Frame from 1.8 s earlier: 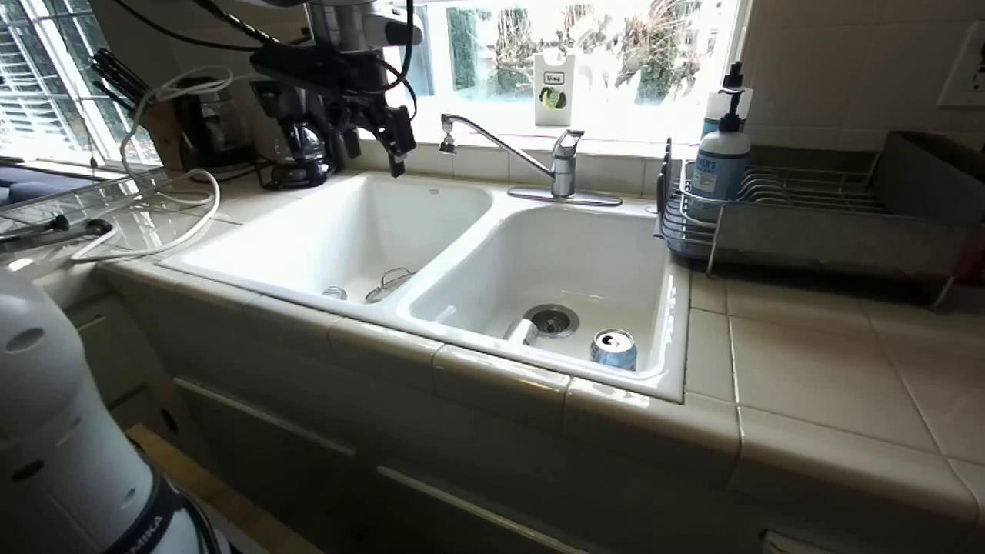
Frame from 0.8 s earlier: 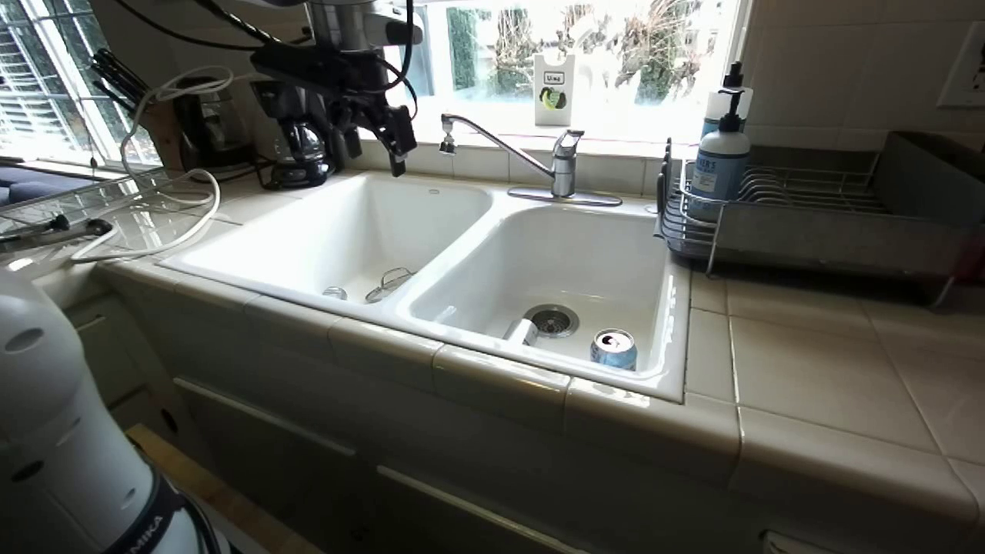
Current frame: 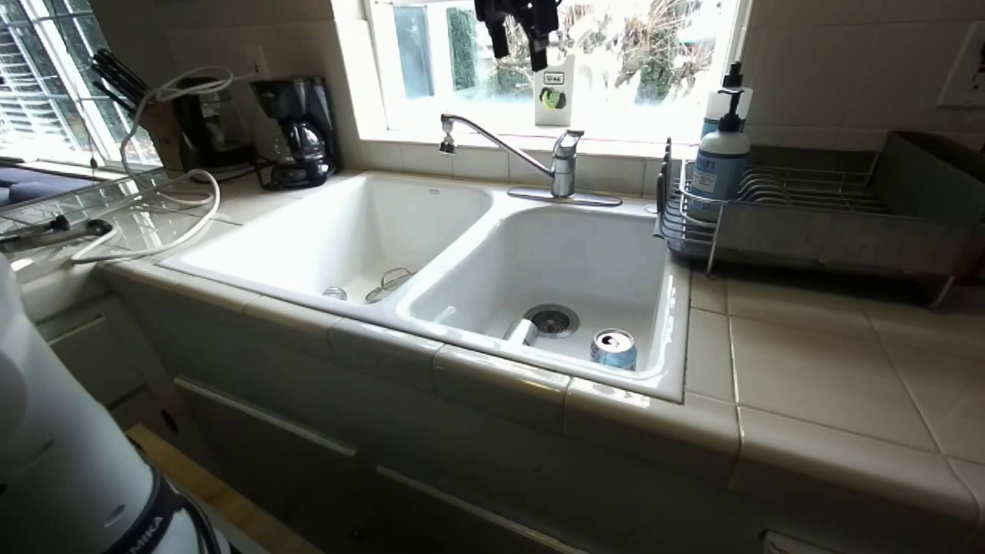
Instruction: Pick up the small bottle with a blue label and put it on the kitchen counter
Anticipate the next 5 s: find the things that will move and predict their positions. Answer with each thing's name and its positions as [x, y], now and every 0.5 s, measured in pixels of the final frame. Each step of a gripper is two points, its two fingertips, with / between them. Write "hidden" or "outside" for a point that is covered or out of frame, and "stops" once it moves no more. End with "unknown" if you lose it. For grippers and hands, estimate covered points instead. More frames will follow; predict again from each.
gripper: [539, 71]/[503, 60] [612, 71]/[581, 65] [635, 82]/[606, 77] [635, 80]/[607, 75] [652, 68]/[635, 61] [702, 74]/[691, 65] [728, 86]/[724, 75] [722, 101]/[744, 85] [716, 106]/[763, 88] [701, 107]/[747, 89] [699, 115]/[742, 98]

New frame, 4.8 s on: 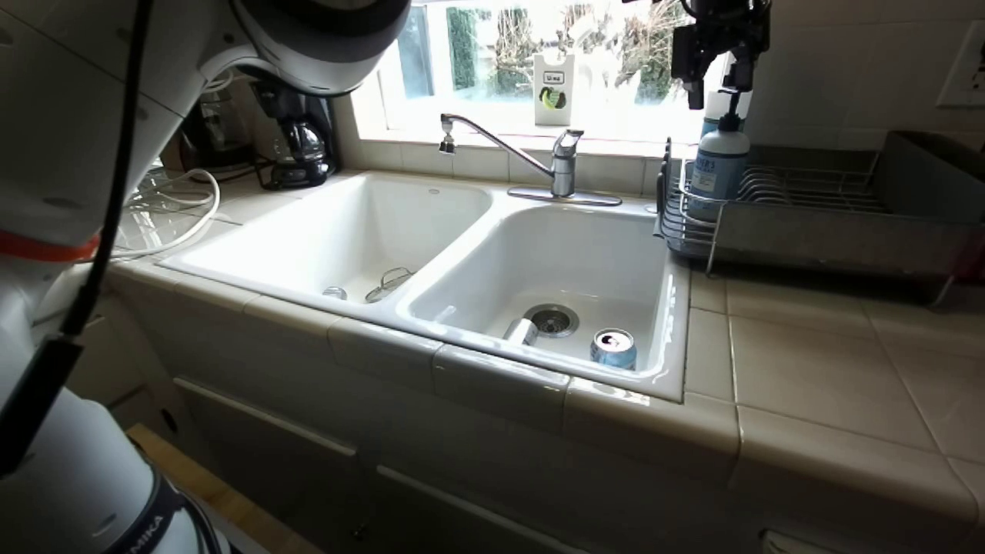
small pump soap bottle with blue label: [719, 168] [716, 168] [714, 168] [713, 168] [713, 168] [713, 168] [714, 168] [714, 168] [717, 162] [720, 150] [725, 128]
gripper: [700, 110]/[744, 93] [701, 118]/[740, 103] [711, 122]/[739, 111] [705, 119]/[733, 105] [704, 125]/[726, 113] [707, 126]/[724, 116] [710, 124]/[722, 116] [712, 135]/[735, 117] [721, 135]/[731, 127] [723, 131]/[732, 123] [722, 84]/[731, 77]

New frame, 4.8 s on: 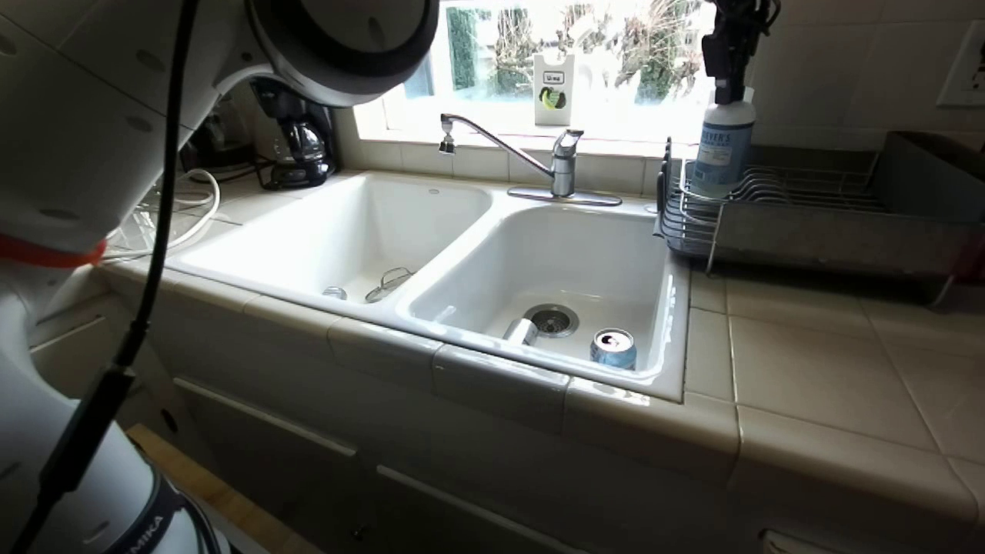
small pump soap bottle with blue label: [722, 143] [730, 107] [743, 92] [733, 115] [718, 130] [707, 175] [706, 204] [710, 217] [714, 228] [720, 243] [726, 254]
gripper: [726, 106]/[735, 98] [728, 50]/[737, 46] [750, 42]/[757, 39] [744, 61]/[745, 59] [727, 76]/[725, 75] [719, 118]/[718, 114] [714, 162]/[715, 155] [714, 159]/[714, 152] [722, 186]/[721, 178] [731, 217]/[730, 208] [731, 220]/[730, 211]

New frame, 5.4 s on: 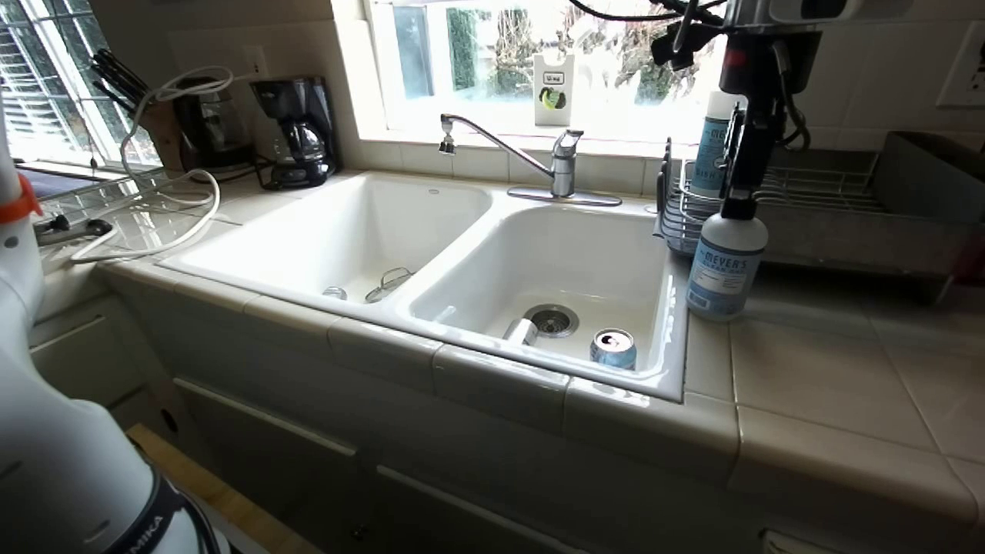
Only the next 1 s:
gripper: [733, 218]/[729, 200] [722, 174]/[699, 152] [669, 107]/[620, 99]

